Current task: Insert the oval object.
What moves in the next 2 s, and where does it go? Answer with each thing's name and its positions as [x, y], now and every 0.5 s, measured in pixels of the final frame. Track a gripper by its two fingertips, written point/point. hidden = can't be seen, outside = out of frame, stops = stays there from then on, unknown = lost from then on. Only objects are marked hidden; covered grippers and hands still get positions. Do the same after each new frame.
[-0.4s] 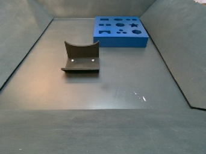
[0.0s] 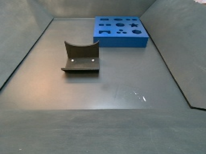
light blue oval peg: hidden [116, 0] [120, 5] [120, 9] [120, 11]
robot gripper: outside outside outside [115, 5]/[126, 6] [115, 11]/[126, 12]

